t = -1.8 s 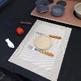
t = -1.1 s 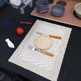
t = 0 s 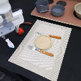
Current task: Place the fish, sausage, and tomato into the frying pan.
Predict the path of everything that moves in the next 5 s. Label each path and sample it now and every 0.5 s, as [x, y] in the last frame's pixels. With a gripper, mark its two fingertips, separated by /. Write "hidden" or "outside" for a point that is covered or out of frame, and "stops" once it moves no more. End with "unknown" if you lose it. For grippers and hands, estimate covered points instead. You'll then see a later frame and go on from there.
white and blue toy fish: [10, 43] [10, 43] [10, 43] [10, 43] [10, 43] [10, 43] [10, 41] [23, 26] [33, 16] [41, 11] [48, 6]
gripper: [4, 36]/[16, 31] [2, 40]/[14, 34] [2, 42]/[13, 37] [3, 44]/[14, 39] [5, 44]/[14, 40] [8, 43]/[11, 41] [7, 40]/[11, 38] [19, 27]/[22, 25] [30, 15]/[34, 13] [39, 7]/[42, 5] [46, 5]/[48, 3]

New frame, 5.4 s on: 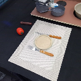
white and blue toy fish: [53, 5] [57, 3] [60, 3] [59, 5] [56, 10] [56, 11] stops
gripper: [50, 4]/[52, 2] [55, 2]/[57, 0] [58, 2]/[59, 0] [58, 4]/[60, 2] [55, 7]/[60, 3] [53, 3]/outside outside [41, 1]/outside [33, 9]/[45, 6] [24, 19]/[35, 16] [18, 24]/[29, 21]

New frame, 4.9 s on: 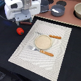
red toy tomato: [20, 31] [20, 31] [20, 31] [21, 31] [22, 30] [28, 25] [35, 16] [43, 9] [49, 3] [54, 0] [57, 0]
gripper: [19, 23]/[30, 20] [17, 27]/[27, 23] [16, 31]/[26, 27] [17, 33]/[26, 30] [19, 32]/[25, 30] [23, 27]/[29, 25] [32, 17]/[37, 14] [40, 10]/[45, 7] [47, 4]/[51, 1] outside [56, 1]/outside

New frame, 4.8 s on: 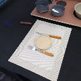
red toy tomato: [56, 0] [58, 1] [60, 3] [60, 9] stops
gripper: outside [57, 2]/outside [58, 5]/[62, 1] [57, 8]/[62, 3] [58, 4]/outside outside outside outside [39, 2]/outside [34, 8]/[44, 6] [32, 13]/[40, 10]

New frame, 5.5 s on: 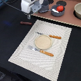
brown toy sausage: [26, 23] [26, 23] [26, 23] [26, 23] [26, 23] [26, 24] [28, 23] [33, 17] [39, 9] [46, 3] [52, 1]
gripper: [30, 16]/[36, 12] [26, 19]/[32, 14] [26, 21]/[30, 15] [27, 24]/[29, 18] [27, 26]/[29, 20] [27, 25]/[28, 22] [28, 23]/[29, 22] [34, 17]/[34, 15] [41, 9]/[41, 7] outside outside

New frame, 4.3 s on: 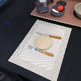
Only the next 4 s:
brown toy sausage: [44, 4] [49, 2] [54, 1] [56, 2] [59, 3] [58, 7] [57, 10] stops
gripper: [46, 3]/[46, 2] outside outside outside [60, 2]/[61, 1] [59, 6]/[61, 5] [56, 8]/[61, 5] [59, 2]/outside outside

